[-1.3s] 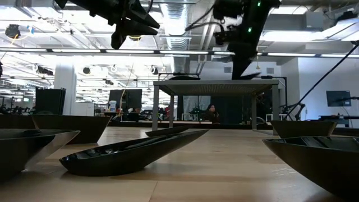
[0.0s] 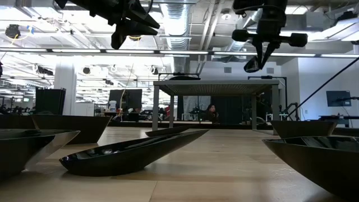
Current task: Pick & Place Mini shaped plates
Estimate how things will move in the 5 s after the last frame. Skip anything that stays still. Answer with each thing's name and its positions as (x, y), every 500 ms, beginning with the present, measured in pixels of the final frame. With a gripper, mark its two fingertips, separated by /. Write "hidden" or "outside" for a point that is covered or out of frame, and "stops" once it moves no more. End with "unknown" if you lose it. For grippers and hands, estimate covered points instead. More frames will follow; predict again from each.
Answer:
black mini teardrop plate: (252, 65) (254, 70) (255, 75) (256, 80) (256, 81) hidden hidden hidden hidden hidden hidden
black mini teardrop plate: (167, 132) (167, 132) (167, 132) (167, 132) (167, 132) (167, 132) (167, 132) (166, 132) (164, 131) (169, 95) (173, 85)
robot's left gripper: (157, 33)/(159, 28) (157, 33)/(159, 28) (158, 33)/(159, 28) (158, 33)/(159, 28) (158, 33)/(160, 27) (160, 18)/(161, 12) (168, 71)/(167, 66) (161, 124)/(160, 125) (159, 131)/(159, 132) (172, 77)/(172, 77) (175, 75)/(175, 75)
robot's right gripper: (260, 69)/(260, 69) (260, 74)/(260, 74) (257, 77)/(257, 77) (259, 78)/(257, 77) (257, 75)/(255, 75) (262, 11)/(261, 10) (254, 25)/(254, 26) (238, 65)/(237, 65) (239, 69)/(231, 69) (242, 41)/(236, 41) (209, 71)/(205, 66)

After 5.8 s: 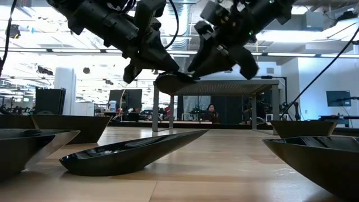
black mini teardrop plate: (174, 82) (181, 122) (184, 133) (184, 133) (185, 133) (215, 117) (255, 35) (252, 52) (249, 71) (250, 77) (251, 79)
robot's left gripper: (178, 70)/(178, 70) (177, 71)/(177, 71) (159, 97)/(160, 97) (161, 94)/(161, 94) (163, 91)/(163, 91) (163, 91)/(163, 90) (165, 88)/(165, 87) (169, 81)/(169, 81) (169, 81)/(170, 81) (170, 81)/(170, 80) (171, 78)/(172, 77)
robot's right gripper: (193, 75)/(189, 70) (191, 66)/(187, 62) (182, 97)/(177, 96) (160, 132)/(162, 129) (169, 139)/(170, 137) (212, 112)/(212, 112) (265, 34)/(265, 34) (249, 49)/(249, 49) (246, 74)/(246, 74) (248, 70)/(248, 70) (250, 75)/(249, 75)

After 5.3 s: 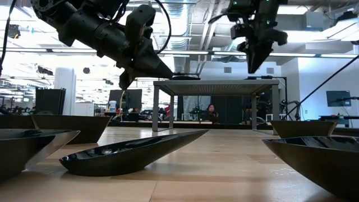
black mini teardrop plate: (129, 154) (129, 154) (129, 154) (129, 154) (129, 154) (129, 154) (129, 153) (170, 113) (202, 74) (205, 67) (205, 66)
robot's left gripper: (172, 76)/(172, 76) (174, 72)/(175, 72) (176, 70)/(176, 69) (177, 53)/(177, 53) (165, 49)/(158, 36) (176, 117)/(163, 100) (159, 149)/(146, 138) (196, 121)/(196, 121) (207, 66)/(207, 66) stops
robot's right gripper: (251, 73)/(249, 73) (270, 20)/(268, 23) outside outside (331, 23)/(317, 30) outside/(346, 42) (355, 42)/(339, 49) (326, 46)/(312, 50) (256, 37)/(249, 38) (230, 27)/(218, 25) (211, 65)/(202, 57)

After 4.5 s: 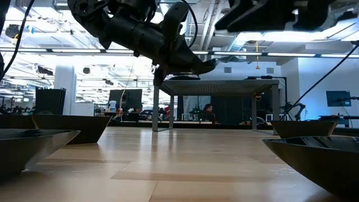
black mini teardrop plate: (205, 67) (205, 66) (206, 65) (210, 69) (229, 72) (262, 30) (248, 52) (247, 67) (247, 76) stops
robot's left gripper: (206, 69)/(206, 68) (206, 68)/(206, 68) (206, 68)/(206, 68) (205, 69)/(206, 67) (205, 71)/(207, 65) (206, 68)/(208, 63) (207, 66)/(209, 61) (208, 63)/(210, 58) stops
robot's right gripper: (230, 27)/(218, 25) (211, 65)/(202, 57) (210, 67)/(207, 64) (210, 67)/(209, 67) (232, 69)/(231, 68) (268, 31)/(266, 29) (251, 51)/(249, 50) (247, 72)/(246, 71) (249, 75)/(246, 73) (258, 64)/(254, 62) (238, 70)/(238, 70)

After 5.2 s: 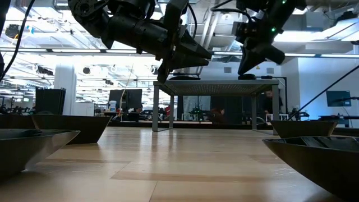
robot's left gripper: (208, 62)/(211, 57) (208, 62)/(211, 57) (206, 39)/(208, 33) (204, 34)/(206, 29) (204, 35)/(205, 30) (204, 35)/(205, 30) (204, 35)/(205, 30) (204, 34)/(206, 29) stops
robot's right gripper: (239, 74)/(239, 74) (245, 65)/(245, 65) (279, 20)/(279, 20) outside outside outside outside outside outside outside outside

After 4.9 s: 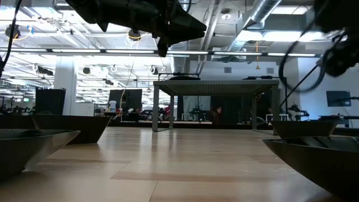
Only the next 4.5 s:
black mini teardrop plate: hidden hidden hidden hidden hidden (268, 68) (247, 61) (247, 68) (247, 75) (247, 78)
robot's left gripper: (204, 33)/(206, 28) (205, 29)/(207, 24) (206, 25)/(207, 19) (206, 25)/(207, 19) (206, 24)/(207, 19) (201, 6)/(202, 1) (187, 27)/(187, 23) (164, 27)/(165, 23) (162, 33)/(163, 30) (163, 27)/(163, 23)
robot's right gripper: outside outside outside outside outside (269, 70)/(269, 70) (247, 64)/(247, 64) (245, 72)/(245, 72) (250, 74)/(250, 74) (244, 51)/(244, 51)

